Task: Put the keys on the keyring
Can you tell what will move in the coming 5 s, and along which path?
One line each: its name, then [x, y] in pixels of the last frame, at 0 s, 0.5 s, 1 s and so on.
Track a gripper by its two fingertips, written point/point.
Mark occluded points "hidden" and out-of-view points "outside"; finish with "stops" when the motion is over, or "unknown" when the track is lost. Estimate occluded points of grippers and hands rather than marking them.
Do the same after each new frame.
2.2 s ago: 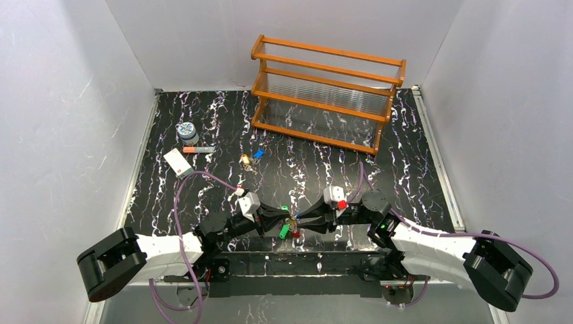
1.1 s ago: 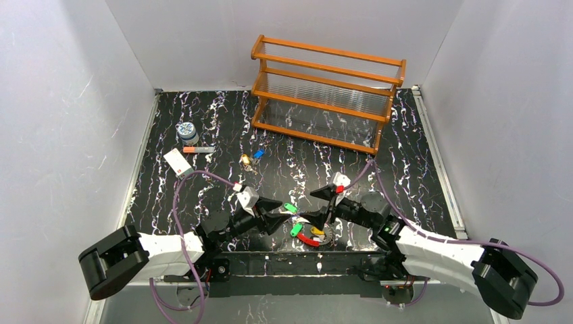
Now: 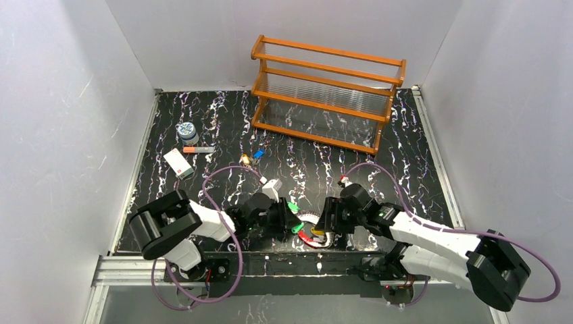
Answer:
large metal keyring with red grip: [313, 231] [289, 219] [285, 213] [281, 207] [278, 202] stops
key with green tag: [297, 228] [284, 204] [279, 198] [275, 193] [271, 189] [271, 189] [271, 189] [270, 189] [271, 189] [276, 189] [280, 189]
key with green tag: [293, 208] [298, 196] hidden hidden hidden [294, 190] [292, 190] hidden [291, 190] hidden hidden
key with yellow tag: [318, 232] [292, 221] [287, 218] [283, 214] [279, 212] [279, 212] [280, 213] [281, 216] [281, 215] [280, 217] [278, 219]
robot's left gripper: [299, 221]/[301, 221] [286, 198]/[287, 198] [260, 193]/[270, 193] [265, 207]/[273, 205] [264, 205]/[272, 204] [265, 202]/[273, 201] [266, 202]/[273, 201] [263, 207]/[270, 206] [265, 209]/[271, 208] [263, 203]/[263, 203] [257, 203]/[262, 202]
robot's right gripper: [316, 228]/[331, 230] [295, 225]/[303, 226] [289, 209]/[303, 209] [285, 206]/[290, 206] [287, 200]/[298, 198] [292, 211]/[297, 211] [283, 213]/[287, 213] [275, 205]/[279, 204] [291, 203]/[297, 202] [285, 214]/[287, 214] [299, 187]/[306, 187]

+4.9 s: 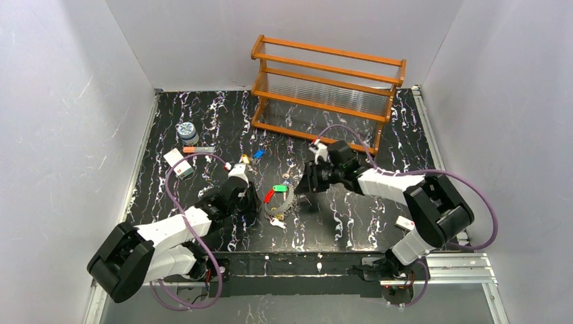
large metal keyring with red grip: [279, 200] [279, 200] [278, 206] [278, 207] [278, 207] [278, 207] [278, 208] [269, 215] stops
key with green tag: [280, 189] [280, 189] [286, 199] [286, 200] [286, 200] [286, 200] [284, 199] [278, 210] [278, 211] hidden hidden
key with green tag: hidden hidden hidden [306, 209] [306, 209] [306, 208] [306, 210] [296, 219] stops
key with yellow tag: [278, 219] [278, 219] [265, 219] [264, 220] [264, 220] [263, 221] [263, 222] hidden hidden hidden hidden
key with blue tag: hidden hidden hidden [291, 196] [292, 196] [292, 196] [291, 197] [283, 207] stops
robot's left gripper: [256, 203]/[261, 202] [263, 205]/[267, 205] [264, 199]/[266, 198] [260, 195]/[266, 195] [256, 197]/[260, 197] [258, 203]/[269, 201] [259, 203]/[271, 202] [263, 202]/[274, 203] [270, 206]/[277, 207] [279, 211]/[284, 212] [284, 216]/[287, 216]
robot's right gripper: [294, 192]/[301, 191] [296, 194]/[300, 194] [289, 215]/[289, 215] [289, 208]/[297, 206] [296, 206]/[305, 204] [295, 205]/[304, 203] [296, 208]/[300, 207] [283, 217]/[289, 216] [290, 207]/[298, 204] stops

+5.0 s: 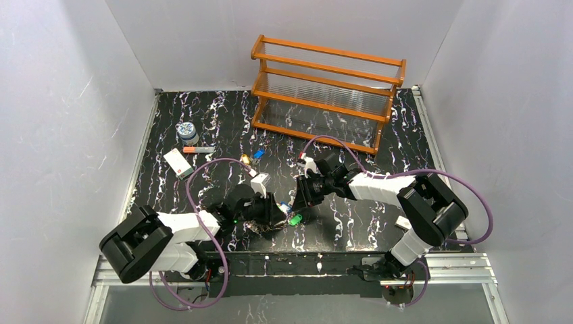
robot's right gripper: [292, 209]/[296, 208] [292, 209]/[296, 208] [292, 209]/[296, 208] [290, 212]/[296, 211] [287, 217]/[291, 218] [286, 210]/[291, 210] [297, 214]/[301, 203] [291, 216]/[290, 208] [285, 220]/[283, 214] [287, 219]/[286, 213] [289, 217]/[288, 212]

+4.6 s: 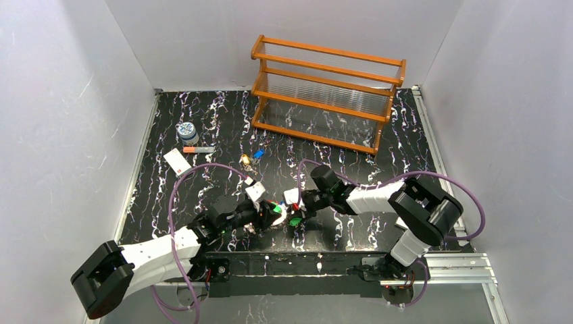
key with green tag: [295, 221] [295, 220] [295, 221] [294, 223] [294, 227] [293, 227] [291, 227] [289, 227] [287, 228] stops
robot's left gripper: [277, 208]/[282, 214] [277, 208]/[282, 214] [277, 208]/[282, 215] [280, 212]/[284, 220] [287, 214]/[290, 222] [290, 219]/[290, 219] [286, 220]/[286, 220] [284, 221]/[284, 221] [284, 220]/[284, 220] [282, 219]/[282, 219] [280, 217]/[280, 217]

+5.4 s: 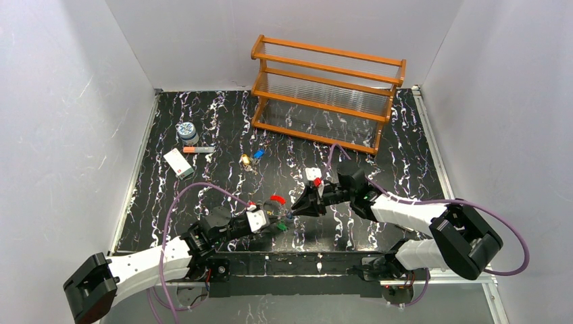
large metal keyring with red grip: [275, 209] [275, 210] [276, 212] [282, 219] [286, 221] [286, 219] [287, 217] [289, 216] [290, 212] [283, 205] [273, 196]
key with green tag: hidden hidden hidden [282, 212] [281, 211] [280, 209] [282, 205] [288, 207] [291, 205] hidden hidden
key with green tag: [281, 226] [281, 228] [282, 230] [285, 228] hidden hidden [290, 211] hidden hidden hidden hidden
key with yellow tag: [275, 213] [273, 213] [269, 213] [277, 229] [284, 240] [286, 239] [285, 239] [284, 239] [286, 236] [284, 218] [278, 196]
key with blue tag: [289, 217] [288, 218] hidden [292, 209] hidden hidden [295, 202] [297, 204] hidden hidden hidden
robot's left gripper: [279, 219]/[279, 219] [280, 221]/[280, 221] [280, 222]/[280, 222] [281, 218]/[281, 218] [281, 217]/[281, 217] [282, 216]/[282, 216] [282, 204]/[282, 204] [283, 200]/[283, 200] [287, 198]/[287, 198] [282, 192]/[282, 192] [264, 181]/[264, 181]
robot's right gripper: [292, 214]/[291, 208] [292, 223]/[291, 215] [290, 224]/[289, 218] [290, 223]/[289, 216] [291, 219]/[290, 212] [293, 216]/[293, 205] [296, 194]/[311, 182] [295, 186]/[309, 184] [293, 192]/[300, 191] [286, 193]/[290, 192] [280, 187]/[289, 183]

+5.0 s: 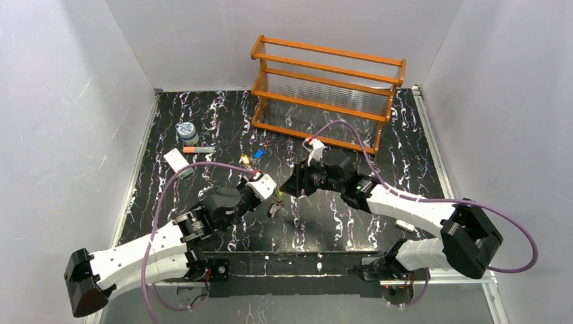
large metal keyring with red grip: [273, 196] [269, 203] [267, 209] [269, 208] [270, 207] [274, 202] [280, 195] [283, 190] [283, 211] [286, 216] [286, 217]
key with green tag: hidden hidden hidden hidden hidden hidden hidden [289, 182] [281, 220] hidden hidden
key with yellow tag: [278, 196] [270, 213] [268, 221] hidden hidden hidden hidden hidden [308, 184] [299, 197] [300, 197]
robot's left gripper: [264, 181]/[264, 181] [269, 187]/[269, 187] [273, 192]/[273, 192] [276, 193]/[276, 193] [278, 195]/[278, 195] [278, 196]/[280, 197] [279, 186]/[288, 197] [274, 179]/[284, 190] [270, 193]/[279, 204] [283, 210]/[287, 221] [289, 218]/[290, 224]
robot's right gripper: [280, 187]/[290, 183] [288, 179]/[297, 180] [281, 185]/[286, 189] [278, 191]/[283, 195] [275, 190]/[280, 194] [278, 192]/[278, 192] [287, 185]/[287, 185] [296, 173]/[296, 173] [293, 216]/[293, 216] [292, 221]/[292, 221] [290, 221]/[290, 221]

